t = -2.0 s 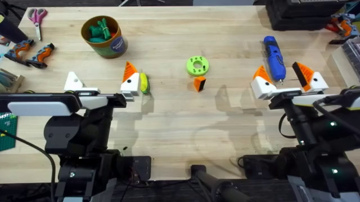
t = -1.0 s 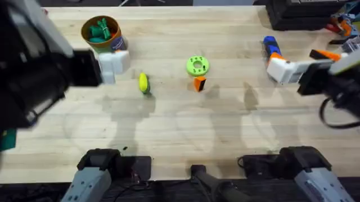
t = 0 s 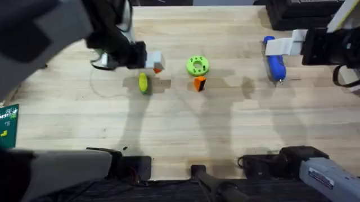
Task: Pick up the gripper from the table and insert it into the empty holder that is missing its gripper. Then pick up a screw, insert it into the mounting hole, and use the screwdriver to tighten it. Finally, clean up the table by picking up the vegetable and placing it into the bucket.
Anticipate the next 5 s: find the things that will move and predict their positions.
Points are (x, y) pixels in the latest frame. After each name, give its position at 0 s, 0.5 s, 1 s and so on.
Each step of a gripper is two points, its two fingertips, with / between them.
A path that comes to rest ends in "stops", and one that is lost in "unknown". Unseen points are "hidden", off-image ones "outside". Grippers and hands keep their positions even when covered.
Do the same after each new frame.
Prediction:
left gripper: (115, 70)/(157, 72) (128, 85)/(159, 86) (135, 85)/(151, 85) (118, 69)/(152, 70) (101, 52)/(153, 55) (83, 35)/(155, 39) (107, 57)/(165, 76) (124, 69)/(172, 86) (132, 72)/(175, 99) (135, 73)/(177, 103) (137, 74)/(178, 105)

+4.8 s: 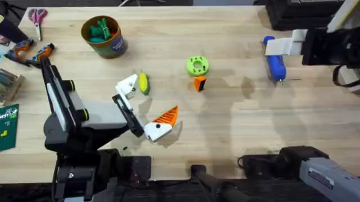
orange gripper fingertip with black pad: (200, 84) (200, 84) (200, 84) (200, 84) (200, 84) (200, 84) (200, 84) (200, 84) (200, 84) (197, 85) (204, 70)
right gripper: (268, 50)/(308, 53) (263, 51)/(304, 53) (222, 69)/(256, 65) (190, 86)/(217, 76) (190, 95)/(212, 82) (190, 93)/(212, 81) (191, 93)/(212, 80) (191, 93)/(212, 81) (191, 93)/(211, 81) (196, 88)/(202, 84) (201, 73)/(206, 72)

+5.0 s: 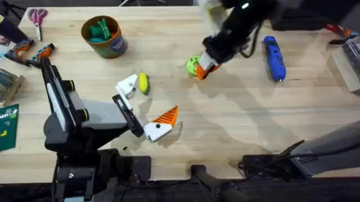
orange gripper fingertip with black pad: (204, 70) (192, 70) (170, 75) (159, 83) (154, 87) (151, 86) (151, 85) (147, 88) (144, 85) (141, 85) (138, 85)
right gripper: (201, 73)/(206, 72) (189, 71)/(196, 73) (170, 75)/(176, 79) (163, 82)/(168, 87) (160, 86)/(164, 90) (157, 85)/(161, 89) (156, 84)/(160, 89) (151, 86)/(156, 91) (146, 82)/(150, 87) (142, 83)/(146, 88) (138, 82)/(143, 88)

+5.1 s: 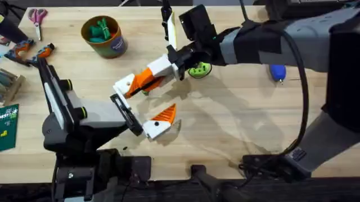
left gripper: (133, 74)/(175, 103) (132, 73)/(174, 101) (132, 73)/(174, 101) (132, 73)/(174, 102) (132, 73)/(174, 102) (134, 74)/(175, 102) (146, 77)/(177, 105) (157, 81)/(179, 108) (160, 82)/(179, 109) stops
right gripper: (138, 82)/(142, 88) (135, 81)/(140, 87) (135, 81)/(140, 87) (134, 81)/(140, 87) (134, 81)/(140, 87) (135, 80)/(141, 86) (138, 76)/(145, 84) (140, 72)/(149, 81) (157, 56)/(162, 65) (177, 38)/(175, 42) (193, 31)/(201, 36)

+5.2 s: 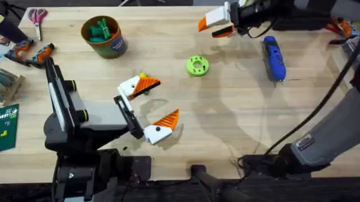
right gripper: (199, 29)/(213, 35) (200, 60)/(221, 55) (197, 70)/(223, 65) (193, 74)/(218, 67) (191, 77)/(213, 68) (196, 75)/(213, 68) (200, 73)/(213, 68) (202, 72)/(212, 67) (200, 71)/(210, 67) (199, 71)/(208, 67) (202, 71)/(206, 68)

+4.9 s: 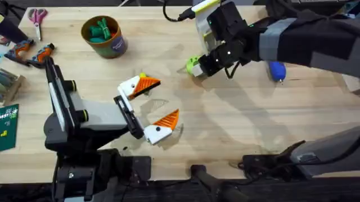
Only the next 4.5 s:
right gripper: (202, 71)/(206, 68) (202, 71)/(206, 68) (206, 66)/(210, 63) (210, 60)/(214, 58) (214, 54)/(218, 52) (178, 71)/(182, 69) (142, 87)/(146, 85) (128, 92)/(133, 90) (130, 88)/(135, 87) (132, 85)/(136, 83)

